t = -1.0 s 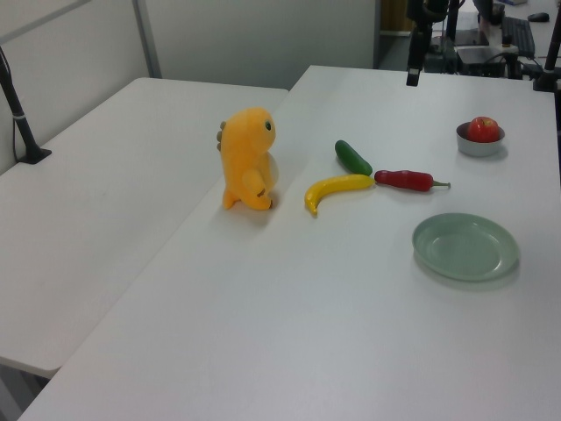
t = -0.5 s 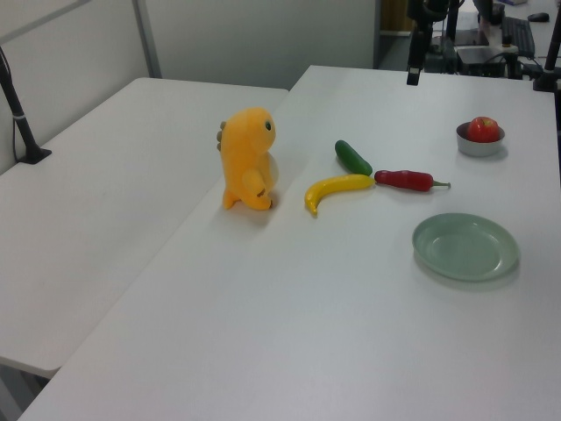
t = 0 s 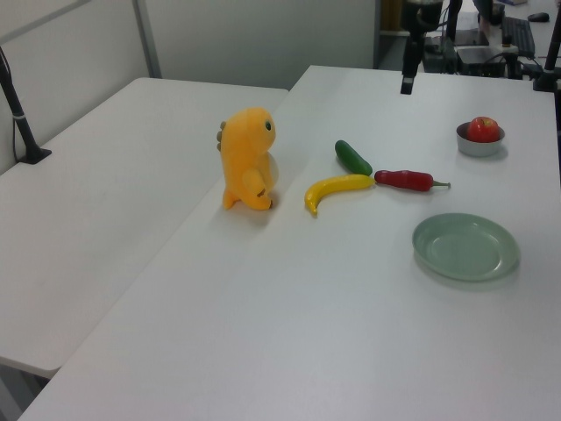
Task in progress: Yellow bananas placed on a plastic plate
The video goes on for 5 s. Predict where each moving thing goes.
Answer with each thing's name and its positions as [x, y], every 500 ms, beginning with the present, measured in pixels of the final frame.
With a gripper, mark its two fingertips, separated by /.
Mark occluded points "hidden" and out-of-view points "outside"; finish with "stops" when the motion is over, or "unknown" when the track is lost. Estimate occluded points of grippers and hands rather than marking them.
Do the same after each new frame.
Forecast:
yellow banana: [335, 187] [335, 187] [335, 187] [335, 187] [335, 187] [334, 187] [333, 187] [345, 173] [378, 143] [423, 144] [456, 180]
gripper: [409, 78]/[405, 94] [375, 95]/[380, 113] [347, 132]/[351, 152] [340, 161]/[346, 182] [337, 171]/[342, 192] [337, 177]/[341, 192] [338, 182]/[340, 189] [333, 171]/[334, 178] [364, 137]/[365, 143] [433, 136]/[435, 141] [469, 178]/[470, 184]

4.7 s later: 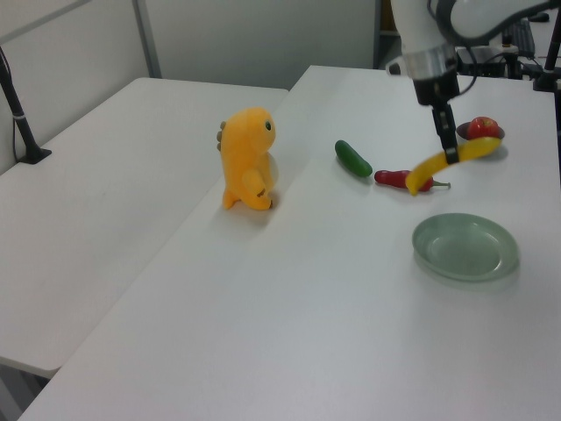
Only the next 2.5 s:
yellow banana: [450, 159] [462, 200] [462, 231] [464, 238] stops
gripper: [451, 155]/[452, 161] [468, 196]/[468, 202] [467, 225]/[467, 233] [468, 225]/[469, 236] [468, 219]/[469, 238] [462, 208]/[463, 232]

